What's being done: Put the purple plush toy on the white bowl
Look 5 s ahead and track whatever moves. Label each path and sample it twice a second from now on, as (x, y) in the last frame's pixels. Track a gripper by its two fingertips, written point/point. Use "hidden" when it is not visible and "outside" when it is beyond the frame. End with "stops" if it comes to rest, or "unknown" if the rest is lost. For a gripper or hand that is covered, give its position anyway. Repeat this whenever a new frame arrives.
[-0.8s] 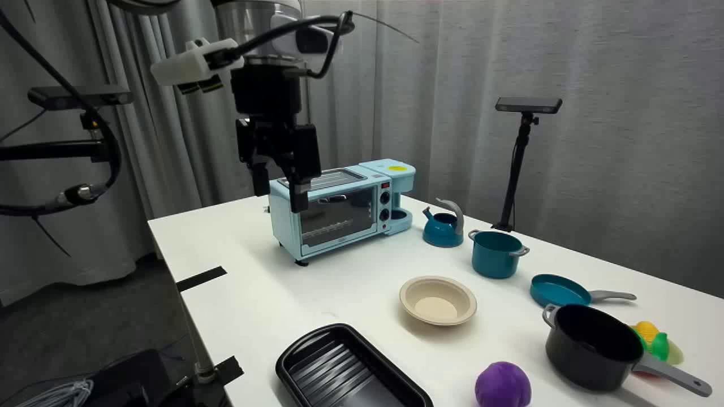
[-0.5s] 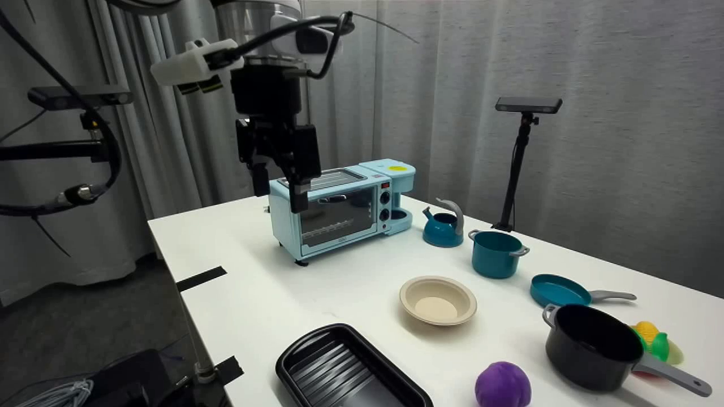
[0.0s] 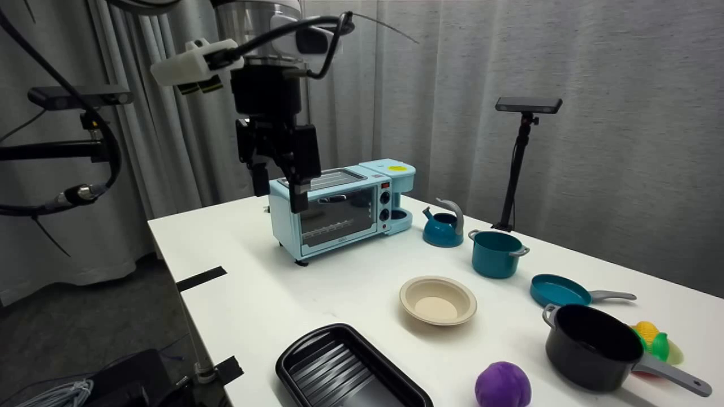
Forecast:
purple plush toy: (502, 388) (502, 388) (502, 388) (502, 388) (502, 388) (502, 388) (503, 388) (505, 392) (508, 396) (507, 366) (497, 295)
gripper: (300, 210)/(265, 196) (300, 210)/(265, 196) (300, 210)/(265, 196) (318, 209)/(281, 194) (395, 227)/(351, 207) (463, 282)/(415, 257) (486, 333)/(439, 305) (512, 377)/(463, 344) outside/(497, 384) outside/(505, 396) (514, 304)/(501, 296)

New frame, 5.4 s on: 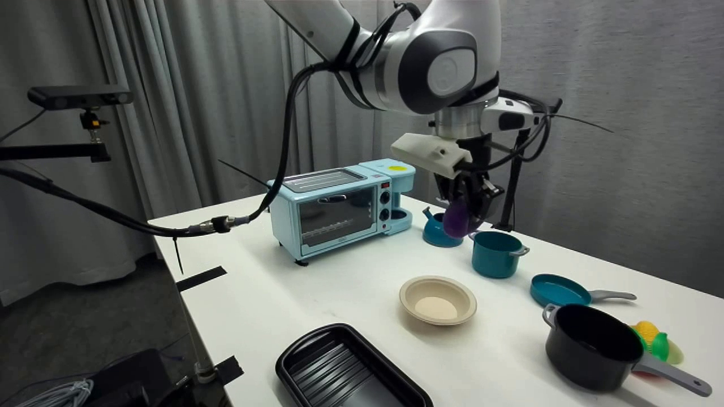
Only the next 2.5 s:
purple plush toy: (458, 218) (439, 248) (434, 289) (435, 300) stops
gripper: (473, 229)/(463, 224) (450, 258)/(442, 252) (443, 300)/(436, 293) (447, 314)/(429, 296) (457, 293)/(430, 269) (460, 269)/(432, 247)

